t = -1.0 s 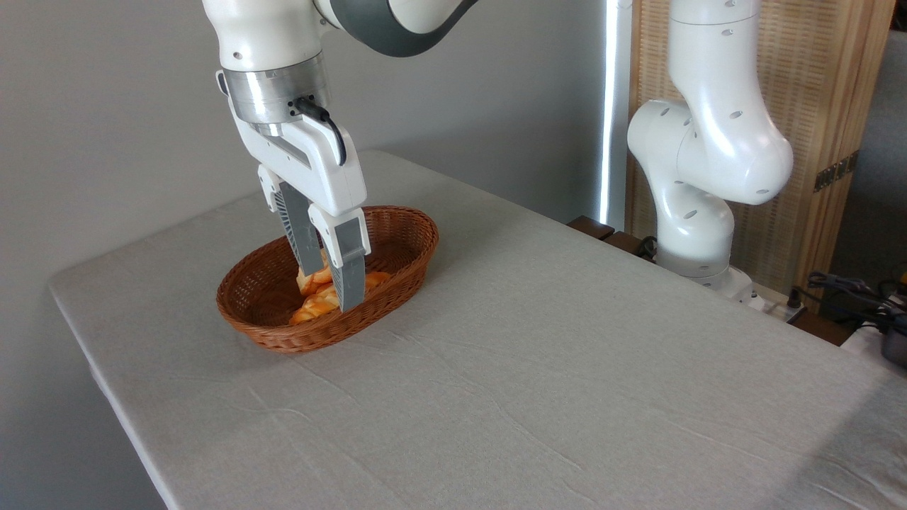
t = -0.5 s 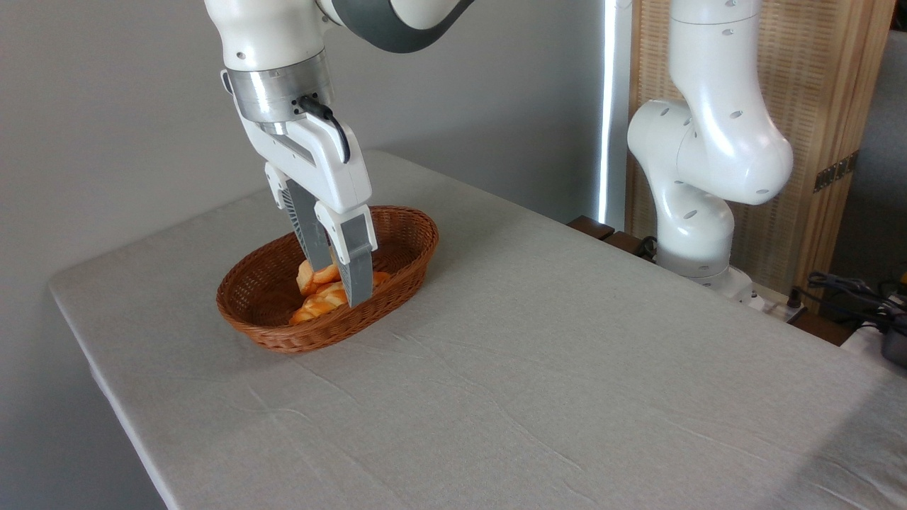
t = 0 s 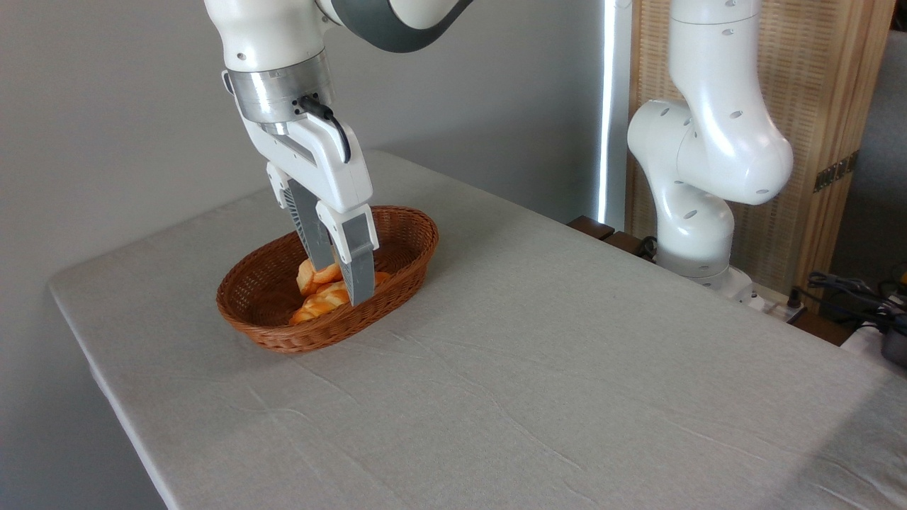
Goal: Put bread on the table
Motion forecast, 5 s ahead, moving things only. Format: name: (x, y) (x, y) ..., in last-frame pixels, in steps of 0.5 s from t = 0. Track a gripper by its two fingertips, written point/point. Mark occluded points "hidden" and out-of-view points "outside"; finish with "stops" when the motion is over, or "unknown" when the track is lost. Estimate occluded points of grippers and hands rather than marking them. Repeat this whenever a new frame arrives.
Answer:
round bread roll: (325, 273) (325, 273) (325, 273) (325, 273) (325, 273) (325, 273) (323, 272) (321, 271) (320, 271) (312, 259) (334, 293)
robot gripper: (322, 269)/(361, 303) (327, 266)/(366, 302) (331, 269)/(368, 304) (328, 276)/(364, 311) (304, 272)/(341, 307) (292, 244)/(328, 277) (300, 254)/(331, 282) (301, 260)/(324, 281) (302, 260)/(322, 279) (293, 247)/(314, 267) (321, 281)/(344, 300)

